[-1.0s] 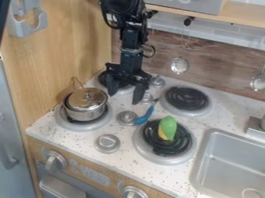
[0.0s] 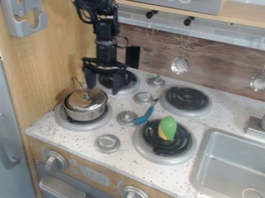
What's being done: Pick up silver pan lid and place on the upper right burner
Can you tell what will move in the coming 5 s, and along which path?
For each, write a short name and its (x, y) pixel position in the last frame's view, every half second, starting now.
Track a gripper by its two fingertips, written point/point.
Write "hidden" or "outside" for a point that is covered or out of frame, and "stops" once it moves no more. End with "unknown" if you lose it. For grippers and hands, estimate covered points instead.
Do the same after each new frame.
silver pan lid: (87, 99) (87, 99) (87, 99) (87, 99) (88, 99) (90, 99) (102, 97) (114, 94) (127, 91) (147, 96) (166, 100)
black robot gripper: (91, 88)/(115, 94) (77, 89)/(101, 93) (71, 91)/(96, 96) (78, 94)/(91, 97) (79, 95)/(90, 97) (80, 100)/(99, 102) (94, 98)/(109, 100) (109, 96)/(119, 98) (123, 94)/(130, 95) (144, 98)/(150, 100) (162, 101)/(168, 103)

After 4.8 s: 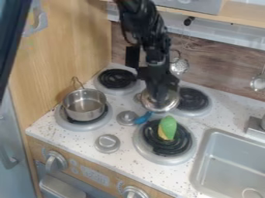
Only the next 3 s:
silver pan lid: (160, 100) (174, 100) (188, 100) (190, 98) stops
black robot gripper: (157, 101)/(162, 103) (171, 101)/(176, 103) (185, 102)/(190, 103) (184, 97)/(192, 99) (179, 94)/(200, 100) (161, 89)/(183, 97) (150, 87)/(173, 95)

